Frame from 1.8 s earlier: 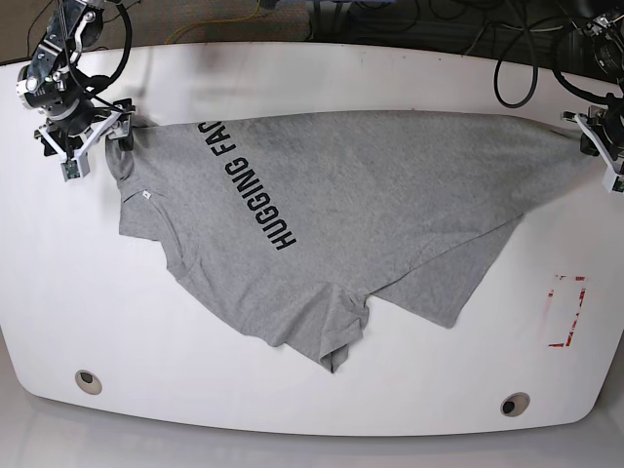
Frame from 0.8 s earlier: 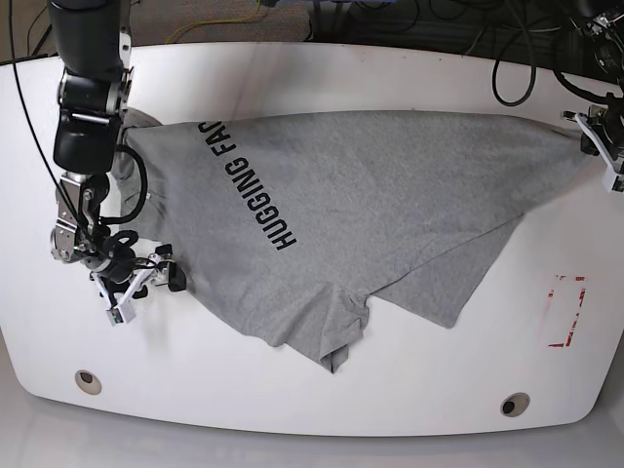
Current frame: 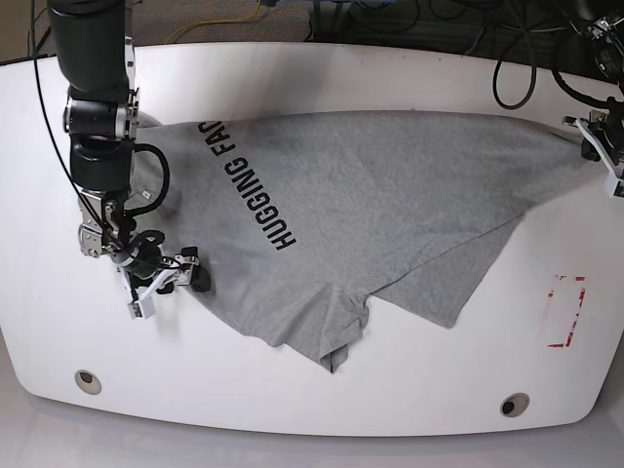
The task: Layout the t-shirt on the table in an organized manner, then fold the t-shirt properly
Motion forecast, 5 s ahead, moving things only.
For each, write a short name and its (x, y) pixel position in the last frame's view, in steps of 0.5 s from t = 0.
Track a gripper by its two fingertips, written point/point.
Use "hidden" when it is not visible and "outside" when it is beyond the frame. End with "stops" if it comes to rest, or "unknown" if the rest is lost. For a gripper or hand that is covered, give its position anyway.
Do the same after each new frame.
grey t-shirt: (331, 211) (331, 211) (331, 211) (332, 212) (338, 236) (330, 304) (388, 387) (390, 441) (300, 404) (241, 339) (222, 333)
robot's left gripper: (587, 162)/(586, 162) (587, 163)/(586, 162) (587, 164)/(586, 163) (590, 178)/(589, 177) (616, 233)/(614, 233) (621, 379)/(620, 379) outside outside outside (601, 319)/(600, 318) (536, 243)/(535, 243)
robot's right gripper: (205, 293)/(174, 293) (225, 296)/(194, 296) (229, 294)/(216, 294) (224, 303)/(223, 303) (190, 329)/(189, 330) (139, 418)/(137, 419) outside outside (19, 436)/(18, 436) (86, 271)/(85, 271) (127, 222)/(126, 222)

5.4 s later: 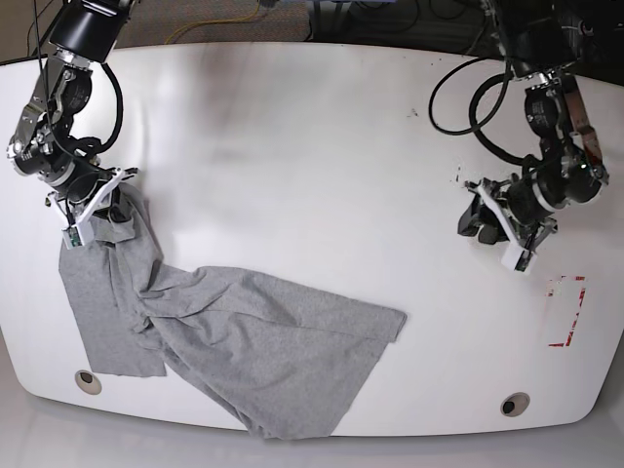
grey t-shirt: (221, 331) (221, 331) (221, 331) (221, 330) (220, 323) (217, 315) stops
robot's left gripper: (478, 246)/(461, 239) (447, 287)/(420, 286) (394, 291)/(367, 288) (410, 312)/(382, 313) (409, 319)/(381, 319) (383, 308)/(356, 308) (373, 313)/(346, 312) (379, 318)/(353, 323) (401, 302)/(377, 312) (395, 302)/(372, 313) (330, 320)/(306, 317)
robot's right gripper: (125, 223)/(124, 224) (127, 218)/(126, 218) (127, 218)/(126, 218) (129, 215)/(127, 215) (137, 177)/(134, 178) (158, 171)/(108, 186) (148, 230)/(96, 244) (159, 223)/(107, 240) (166, 212)/(115, 228) stops

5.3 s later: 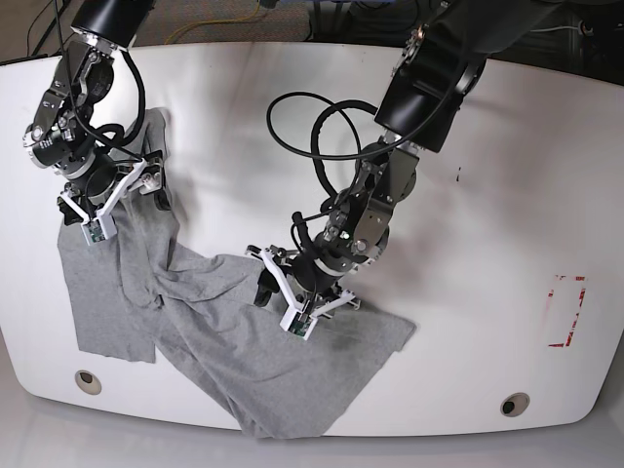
grey t-shirt: (217, 312) (217, 312) (217, 312) (217, 312) (220, 310) (231, 301) (247, 287) (265, 272) (276, 263) stops
robot's left gripper: (289, 323)/(265, 313) (319, 334)/(297, 326) (332, 314)/(311, 305) (335, 309)/(315, 300) (323, 293)/(302, 283) (332, 257)/(311, 248) (378, 226)/(357, 219) (404, 195)/(382, 187) (431, 211)/(407, 204) (494, 234)/(470, 227) (550, 240)/(526, 236)
robot's right gripper: (166, 212)/(115, 228) (166, 212)/(115, 228) (166, 212)/(114, 228) (156, 217)/(104, 229) (154, 217)/(103, 229) (154, 214)/(103, 226) (155, 214)/(103, 227) (156, 215)/(104, 227) (156, 215)/(105, 227) (120, 191)/(70, 194) (121, 146)/(74, 143)

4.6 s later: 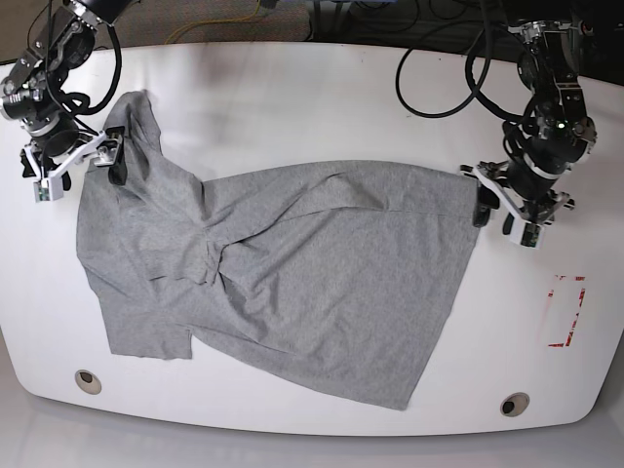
robot's left gripper: (505, 237)/(481, 231) (550, 240)/(526, 236) (552, 235)/(529, 231) (579, 229)/(557, 229) (554, 220)/(534, 218) (519, 212)/(501, 210) (509, 227)/(491, 225) (491, 228)/(474, 227) (479, 224)/(462, 221) (467, 217)/(465, 216) (481, 240)/(479, 239)
robot's right gripper: (117, 186)/(67, 188) (127, 142)/(80, 138) (134, 129)/(94, 125) (120, 127)/(116, 126) (119, 137)/(118, 137) (119, 138)/(117, 138) (119, 139)/(117, 138) (119, 138)/(118, 138) (119, 138)/(118, 138) (119, 139)/(117, 139) (108, 152)/(107, 152)

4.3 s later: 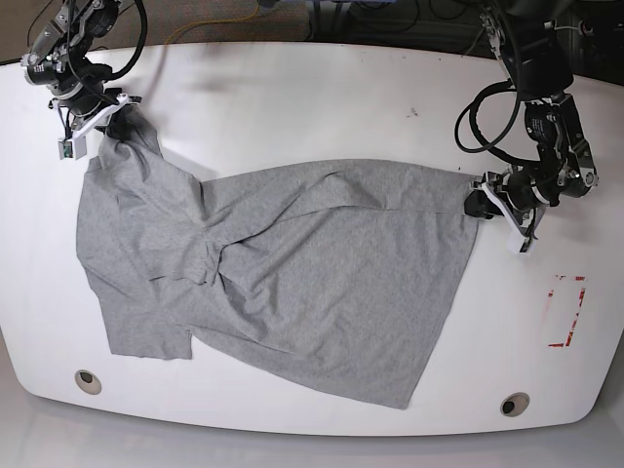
grey t-shirt: (275, 262) (277, 271) (279, 279) (282, 291) (302, 358) (336, 400) (338, 411) (235, 361) (174, 331) (161, 323) (149, 314)
robot's left gripper: (476, 218)/(467, 217) (475, 224)/(472, 223) (529, 260)/(527, 260) (570, 364)/(567, 364) outside outside outside outside (575, 422)/(572, 422) (460, 301)/(443, 296) (363, 283)/(347, 277)
robot's right gripper: (119, 139)/(118, 138) (118, 144)/(116, 144) (80, 184)/(79, 184) (41, 281)/(39, 281) (32, 381)/(30, 382) outside outside outside (46, 309)/(44, 310) (73, 257)/(72, 257) (101, 211)/(99, 212)

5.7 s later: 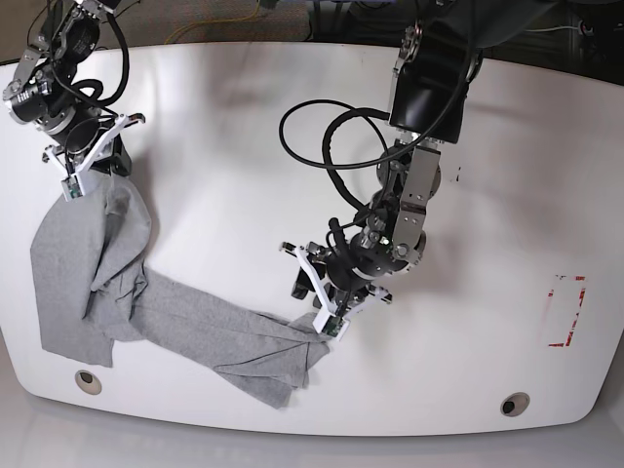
grey t-shirt: (146, 300) (151, 263) (152, 258) (153, 255) (154, 251) (156, 246) (158, 240) (170, 236) (186, 233) (202, 230) (249, 200)
robot's left gripper: (318, 313)/(301, 306) (320, 340)/(303, 332) (313, 339)/(296, 332) (308, 315)/(280, 306) (292, 334)/(263, 324) (351, 355)/(320, 339) (445, 342)/(415, 322) (505, 328)/(474, 310) (525, 320)/(493, 305) (519, 305)/(488, 290) (513, 282)/(483, 266)
robot's right gripper: (126, 173)/(125, 174) (158, 109)/(157, 110) (162, 115)/(161, 115) (176, 128)/(136, 144) (133, 200)/(80, 209) (170, 278)/(123, 286) (196, 305)/(154, 306) (202, 300)/(181, 298) (246, 289)/(225, 289) (300, 248)/(277, 256) (359, 183)/(337, 200)

